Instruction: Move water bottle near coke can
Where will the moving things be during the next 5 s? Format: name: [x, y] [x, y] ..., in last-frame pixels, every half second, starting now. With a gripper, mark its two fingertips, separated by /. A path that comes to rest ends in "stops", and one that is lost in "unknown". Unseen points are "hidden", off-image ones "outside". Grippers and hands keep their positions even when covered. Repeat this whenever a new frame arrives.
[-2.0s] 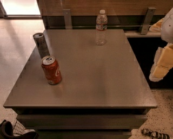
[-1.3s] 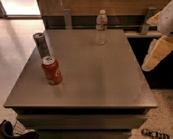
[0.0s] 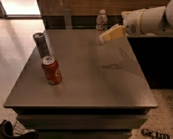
clear plastic water bottle: [101, 28] [101, 28] [101, 28] [101, 28] [101, 28] [101, 28] [101, 28] [102, 26] [101, 24] [100, 22] [100, 18]
robot gripper with yellow fingers: [101, 38]/[122, 14] [101, 38]/[122, 14] [101, 38]/[122, 18] [101, 38]/[122, 24] [98, 38]/[119, 27] [97, 35]/[114, 24] [96, 32]/[112, 23] [98, 27]/[107, 22] [97, 25]/[106, 20] [97, 23]/[105, 19] [96, 18]/[106, 14]

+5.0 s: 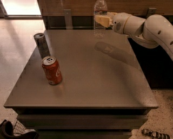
clear plastic water bottle: [100, 18] [95, 23] [91, 32] [88, 43] [84, 54] [80, 58] [76, 59] [74, 63] [73, 64] stops
robot gripper with yellow fingers: [96, 18]/[106, 14] [91, 24]/[101, 19] [87, 33]/[98, 28] [84, 45]/[94, 38] [81, 57]/[91, 49] [76, 61]/[86, 52] [72, 64]/[82, 52] [70, 67]/[80, 55] [70, 68]/[79, 56] [71, 69]/[80, 57] [71, 69]/[80, 58]

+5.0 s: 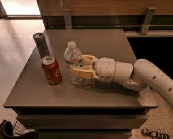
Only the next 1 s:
robot gripper with yellow fingers: [71, 69]/[80, 58] [71, 70]/[80, 58] [70, 73]/[79, 58]

